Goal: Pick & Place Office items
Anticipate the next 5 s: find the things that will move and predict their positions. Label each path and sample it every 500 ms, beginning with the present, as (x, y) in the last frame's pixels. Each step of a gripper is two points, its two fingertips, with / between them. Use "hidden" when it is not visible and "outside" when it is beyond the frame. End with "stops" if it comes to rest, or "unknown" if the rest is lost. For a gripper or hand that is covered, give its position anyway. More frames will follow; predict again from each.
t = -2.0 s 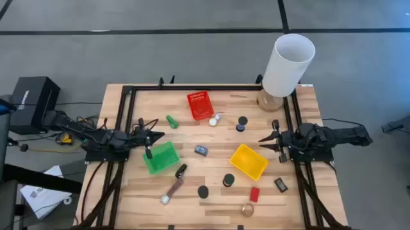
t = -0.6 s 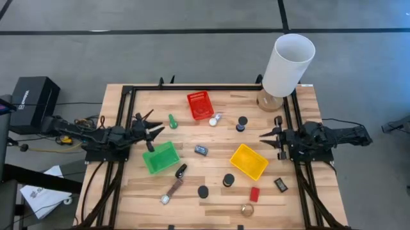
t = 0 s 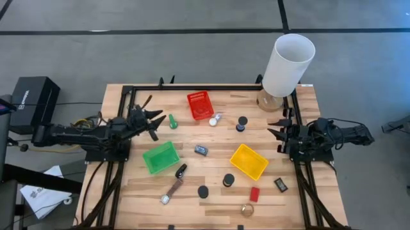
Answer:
green stamp: (173, 121) (173, 121) (173, 121) (173, 121) (173, 121) (172, 120) (173, 116) (174, 123) (171, 142) (167, 162) (165, 161)
robot's left gripper: (164, 112)/(167, 116) (166, 119)/(169, 120) (166, 118)/(169, 119) (168, 119)/(171, 119) (172, 119)/(176, 119) (175, 119)/(175, 119) (180, 116)/(180, 116) (182, 120)/(182, 120) (176, 159)/(176, 159) (172, 169)/(172, 169) (171, 166)/(171, 166)

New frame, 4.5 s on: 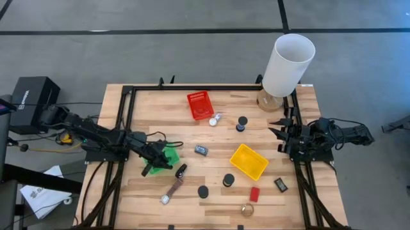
robot's left gripper: (172, 169)/(172, 169) (171, 166)/(171, 166) (168, 158)/(168, 158) (165, 159)/(165, 160) (165, 159)/(166, 161) (167, 155)/(168, 158) (176, 138)/(177, 142) (178, 136)/(179, 140) (179, 136)/(179, 141) (190, 140)/(191, 146) (202, 147)/(200, 155)
robot's right gripper: (269, 127)/(270, 124) (269, 127)/(270, 124) (269, 127)/(270, 124) (269, 128)/(269, 124) (269, 128)/(269, 124) (270, 127)/(270, 123) (259, 127)/(259, 123) (238, 117)/(241, 112) (226, 118)/(231, 109) (225, 118)/(229, 108) (226, 114)/(231, 105)

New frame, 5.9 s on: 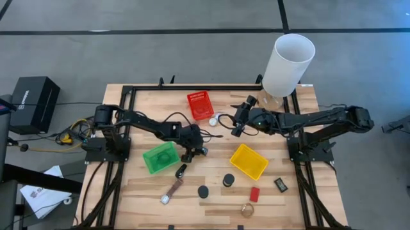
grey rectangular stamp: (201, 150) (201, 149) (201, 148) (198, 125) (196, 106) (197, 102) stops
robot's left gripper: (200, 146)/(198, 155) (200, 147)/(199, 153) (200, 143)/(199, 149) (200, 117)/(200, 123) (199, 102)/(200, 108) (197, 97)/(199, 102) (197, 96)/(200, 103) (199, 94)/(202, 102) (195, 92)/(197, 101) (183, 101)/(186, 110) (178, 112)/(180, 121)
robot's right gripper: (227, 114)/(230, 107) (227, 114)/(230, 107) (227, 114)/(230, 106) (227, 114)/(230, 106) (226, 112)/(230, 105) (226, 111)/(230, 104) (226, 111)/(230, 104) (225, 112)/(229, 104) (227, 114)/(231, 107) (229, 118)/(234, 110) (231, 119)/(238, 111)

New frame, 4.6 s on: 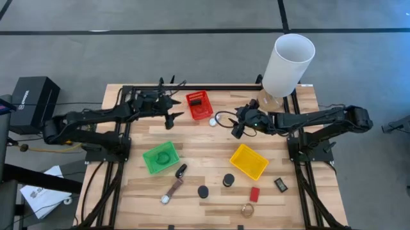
robot's left gripper: (181, 104)/(184, 113) (179, 112)/(181, 121) (180, 109)/(182, 118) (180, 109)/(183, 118) stops
robot's right gripper: (229, 118)/(235, 110) (232, 120)/(239, 112) (235, 118)/(243, 111) (236, 119)/(243, 113) (236, 121)/(244, 114) (236, 122)/(244, 116) (236, 121)/(244, 116) (235, 123)/(243, 118) (234, 123)/(242, 118) stops

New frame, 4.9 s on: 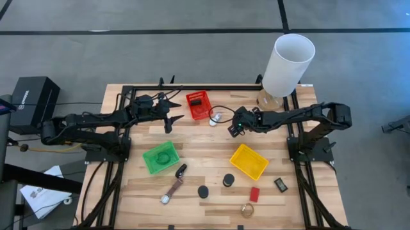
robot's left gripper: (182, 106)/(184, 115) (182, 106)/(184, 115) (182, 106)/(184, 115) (182, 106)/(184, 115) (182, 105)/(184, 114) (184, 110)/(186, 119) (188, 119)/(189, 129) stops

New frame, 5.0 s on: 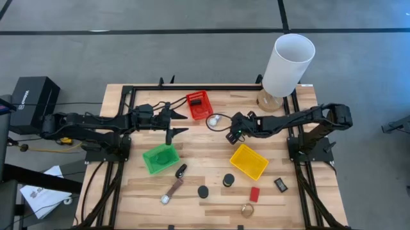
robot's right gripper: (230, 128)/(235, 123) (227, 126)/(231, 121) (225, 137)/(229, 130) (233, 153)/(236, 146) (240, 153)/(245, 147) (239, 152)/(244, 146) (237, 152)/(242, 147) (238, 151)/(245, 143) (229, 151)/(235, 140) (226, 154)/(231, 143) (226, 157)/(230, 147)

